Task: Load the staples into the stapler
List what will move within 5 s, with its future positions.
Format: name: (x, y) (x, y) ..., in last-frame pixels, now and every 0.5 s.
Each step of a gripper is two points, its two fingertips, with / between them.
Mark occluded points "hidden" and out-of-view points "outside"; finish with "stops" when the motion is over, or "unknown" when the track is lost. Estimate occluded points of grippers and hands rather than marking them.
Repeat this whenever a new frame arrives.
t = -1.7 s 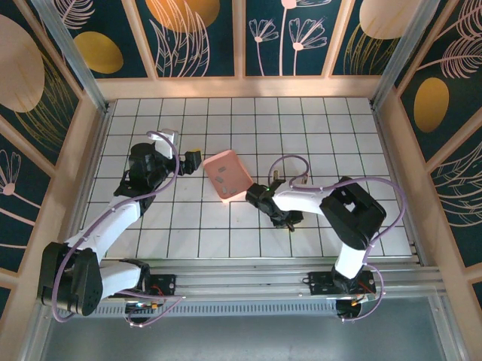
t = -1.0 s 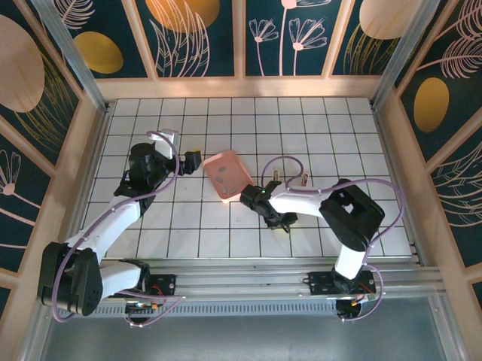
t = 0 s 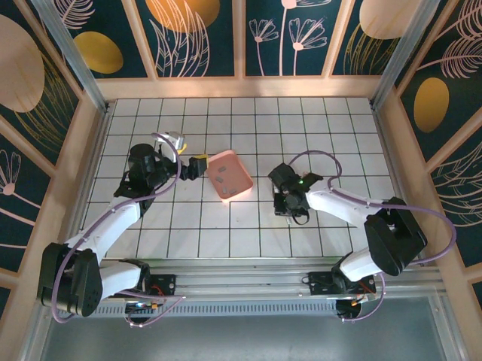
robot's left gripper: (186, 145)/(206, 156) (203, 154)/(216, 171) (203, 158)/(216, 176) (204, 159)/(216, 176) (204, 159)/(217, 176) (204, 159)/(217, 176) (204, 159)/(217, 176) (202, 158)/(216, 175) (192, 150)/(211, 165) stops
robot's right gripper: (281, 210)/(289, 211) (281, 212)/(289, 213) (284, 214)/(292, 214) (284, 214)/(292, 215) (285, 216)/(292, 216) (286, 218)/(291, 217) (286, 218)/(291, 218) (288, 212)/(291, 212) (282, 191)/(285, 191) (278, 185)/(281, 186) (276, 186)/(279, 186)

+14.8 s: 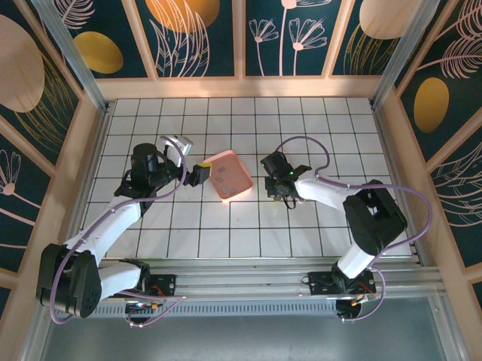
robot's left gripper: (191, 148)/(210, 164) (191, 148)/(210, 164) (191, 148)/(210, 164) (191, 148)/(210, 163) (191, 148)/(210, 163) (191, 148)/(210, 164) (198, 144)/(216, 157) (240, 144)/(255, 155) (269, 155)/(281, 164) (277, 165)/(286, 171) (279, 172)/(287, 177)
robot's right gripper: (276, 187)/(278, 187) (277, 190)/(280, 190) (276, 188)/(278, 187) (276, 190)/(279, 190) (276, 190)/(279, 190) (275, 190)/(281, 190) (283, 182)/(289, 183) (285, 199)/(289, 202) (282, 202)/(285, 205) (281, 204)/(284, 207) (281, 206)/(283, 208)

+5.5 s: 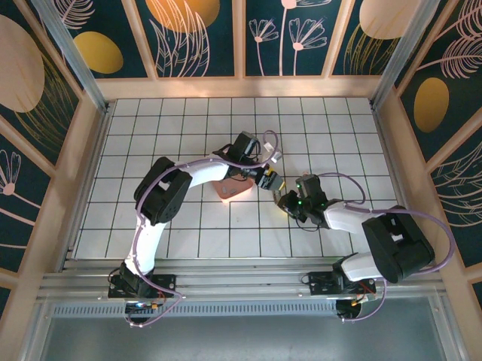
robot's left gripper: (279, 178)/(285, 185) (279, 186)/(284, 194) (273, 179)/(282, 189) (253, 173)/(269, 179) (252, 174)/(267, 179) (265, 158)/(282, 164) (285, 153)/(299, 158) (303, 163)/(314, 168) (308, 173)/(315, 179) (309, 178)/(314, 185) (304, 187)/(309, 195)
robot's right gripper: (280, 204)/(283, 206) (280, 203)/(283, 205) (283, 196)/(288, 200) (281, 187)/(287, 190) (282, 198)/(286, 200) (295, 187)/(301, 191) (315, 194)/(319, 199) (312, 199)/(315, 204) (312, 201)/(315, 206) (312, 203)/(316, 208) (314, 197)/(318, 203)

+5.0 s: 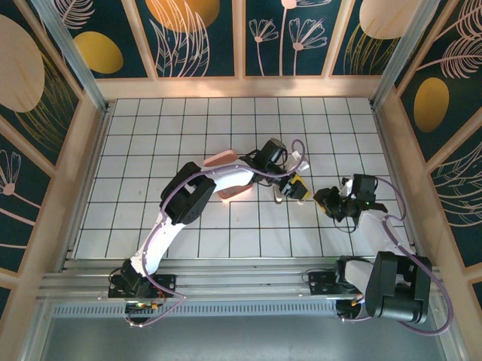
pink stapler: (302, 193) (302, 193) (301, 194) (301, 194) (301, 194) (301, 194) (301, 193) (299, 186) stops
robot's left gripper: (304, 187)/(309, 194) (294, 175)/(304, 184) (280, 159)/(293, 167) (274, 156)/(288, 162) (262, 153)/(278, 158) (262, 154)/(277, 159) (260, 152)/(276, 158) (255, 151)/(272, 156) (237, 147)/(258, 152) (183, 146)/(209, 144) (116, 158)/(144, 148)
robot's right gripper: (314, 197)/(318, 203) (309, 189)/(314, 194) (304, 194)/(309, 199) (306, 183)/(314, 188) (301, 192)/(306, 194) (301, 191)/(309, 195) (299, 191)/(308, 193) (299, 192)/(304, 193) (295, 186)/(300, 186) (292, 182)/(302, 182) (325, 156)/(350, 163)

